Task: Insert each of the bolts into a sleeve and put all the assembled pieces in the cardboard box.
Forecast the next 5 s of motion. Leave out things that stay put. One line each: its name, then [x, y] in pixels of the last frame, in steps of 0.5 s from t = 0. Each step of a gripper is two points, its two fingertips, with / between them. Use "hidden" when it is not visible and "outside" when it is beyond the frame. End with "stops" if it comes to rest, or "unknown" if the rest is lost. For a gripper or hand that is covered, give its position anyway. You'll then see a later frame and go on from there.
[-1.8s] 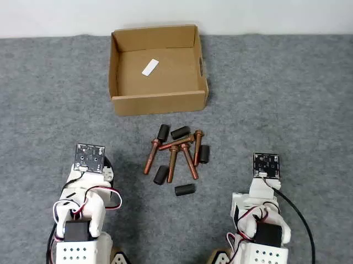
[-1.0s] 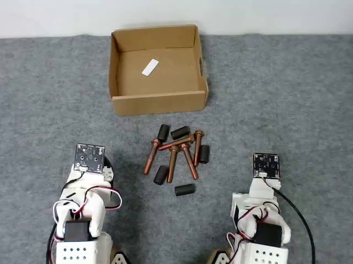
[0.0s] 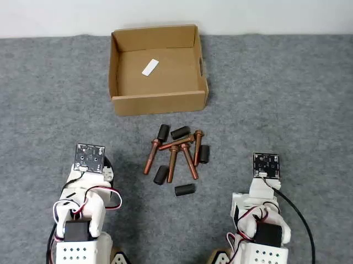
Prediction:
right gripper: [246, 196]/[250, 196] [246, 196]/[250, 196] [247, 195]/[251, 195] [247, 177]/[253, 177] [231, 166]/[240, 166] [212, 159]/[223, 157] [193, 152]/[206, 149] [192, 153]/[207, 150] [196, 155]/[210, 152] [197, 148]/[207, 147] [200, 127]/[211, 125]

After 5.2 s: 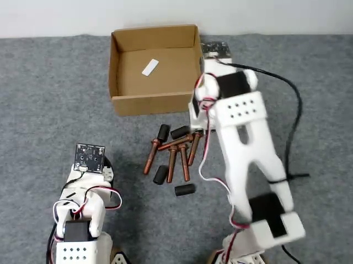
black sleeve: hidden hidden [259, 155] [259, 157] [260, 161] [260, 164] [261, 166] [261, 165] [260, 164] [260, 165] [254, 163]
copper bolt: [152, 156] [152, 156] [152, 156] [152, 156] [152, 156] [152, 156] [147, 155] [145, 154] [140, 140] [132, 136] [123, 124]
left gripper: [99, 157]/[103, 157] [99, 158]/[103, 158] [96, 157]/[100, 158] [105, 154]/[111, 156] [123, 151]/[131, 154] [140, 147]/[151, 152] [143, 146]/[154, 150] [142, 146]/[150, 149] [139, 132]/[147, 136] [130, 127]/[140, 130] [117, 120]/[129, 122]
right gripper: [204, 120]/[215, 119] [236, 133]/[247, 133] [249, 149]/[260, 151] [254, 158]/[266, 160] [254, 161]/[266, 164] [254, 165]/[266, 167] [255, 166]/[267, 169] [255, 165]/[267, 168] [254, 165]/[267, 167] [253, 166]/[266, 169] [247, 166]/[261, 168]

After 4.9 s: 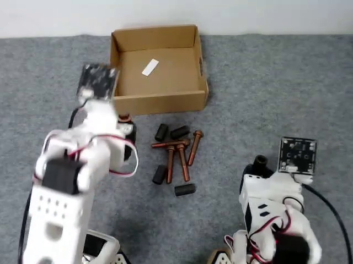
black sleeve: [259, 164] [234, 157] [176, 168] [165, 175] [167, 175] [167, 175] [167, 175] [166, 175] [166, 176] [175, 171] [196, 157]
copper bolt: [125, 123] [117, 127] [130, 134] [147, 145] [155, 157] [158, 161] [160, 164] [160, 166] [161, 170] [174, 168] [197, 152]
left gripper: [119, 120]/[131, 122] [109, 121]/[123, 120] [118, 129]/[134, 130] [136, 138]/[151, 141] [143, 148]/[158, 152] [149, 152]/[162, 158] [150, 155]/[165, 162] [147, 157]/[166, 165] [145, 160]/[166, 169] [133, 158]/[148, 166] [98, 144]/[102, 144]
right gripper: [252, 167]/[266, 170] [227, 161]/[240, 161] [171, 173]/[183, 167] [161, 181]/[172, 174] [163, 179]/[173, 170] [163, 178]/[172, 168] [163, 177]/[172, 167] [163, 177]/[171, 168] [162, 178]/[171, 168] [171, 173]/[181, 164] [190, 158]/[204, 153]

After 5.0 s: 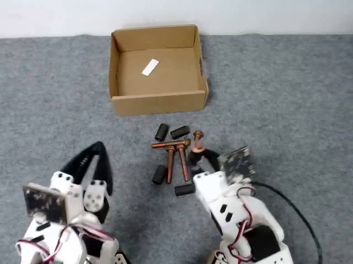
black sleeve: [196, 157] [198, 108] [177, 61] hidden [165, 78] [163, 80] stops
copper bolt: [197, 152] [198, 105] [176, 58] hidden [166, 79] [164, 80] stops
black sleeve: [185, 190] [185, 190] [185, 190] [185, 190] [185, 190] [185, 190] [185, 190] [185, 190] [184, 191] [180, 189] [188, 180]
left gripper: [98, 144]/[102, 144] [70, 158]/[75, 158] [64, 163]/[68, 162] [64, 163]/[68, 162] [64, 163]/[68, 162] [64, 163]/[68, 162] [62, 164]/[67, 163] [55, 170]/[59, 169] [52, 172]/[56, 171] [52, 172]/[56, 171] [52, 168]/[56, 167]
right gripper: [190, 158]/[204, 153] [191, 110]/[205, 108] [170, 65]/[183, 62] [171, 71]/[185, 67] [189, 104]/[203, 101] [194, 155]/[206, 150] [178, 175]/[185, 166] [182, 189]/[185, 177] [184, 195]/[184, 184] [181, 194]/[180, 184] [188, 184]/[188, 175]

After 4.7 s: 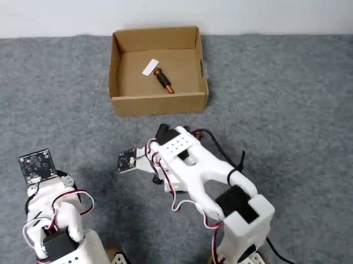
black sleeve: [178, 188] [194, 175] [210, 163] [238, 167] hidden hidden hidden hidden hidden hidden hidden
copper bolt: hidden hidden [170, 164] [170, 164] [170, 164] [170, 164] [170, 164] [170, 164] [170, 164] [169, 161] [163, 150]
left gripper: [52, 172]/[56, 171] [52, 165]/[56, 164] [51, 158]/[56, 157] [63, 154]/[69, 154] [112, 153]/[121, 154] [155, 149]/[166, 150] [164, 149]/[177, 150] [163, 152]/[177, 153] [163, 154]/[176, 155] [163, 151]/[174, 152] [159, 140]/[169, 141]
right gripper: [179, 192]/[178, 182] [193, 179]/[196, 171] [207, 166]/[214, 159] [234, 166]/[244, 164] [263, 170]/[274, 174] [276, 173]/[287, 178] [277, 175]/[288, 180] [277, 175]/[288, 180] [277, 175]/[288, 180] [277, 175]/[288, 180] [276, 179]/[287, 184]

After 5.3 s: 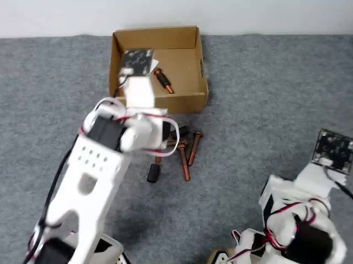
black sleeve: hidden hidden [207, 183] [179, 182] [174, 181] [175, 180] [178, 178] [178, 177] [178, 178] [192, 164] [187, 119]
copper bolt: [158, 142] [144, 143] [134, 140] [147, 145] [161, 150] [165, 152] [168, 156] [174, 168] [177, 174] [192, 161] [187, 116]
left gripper: [153, 132]/[164, 133] [135, 133]/[147, 133] [121, 130]/[135, 130] [134, 135]/[148, 137] [149, 139]/[163, 142] [155, 141]/[168, 144] [158, 146]/[172, 150] [164, 162]/[178, 166] [160, 160]/[191, 172] [104, 139]/[116, 143] [89, 157]/[94, 157]
right gripper: [273, 185]/[285, 189] [240, 184]/[253, 185] [200, 183]/[213, 180] [172, 183]/[185, 176] [166, 182]/[179, 173] [168, 181]/[180, 171] [171, 180]/[182, 169] [172, 179]/[183, 169] [172, 180]/[183, 169] [186, 165]/[199, 157] [180, 118]/[195, 113]

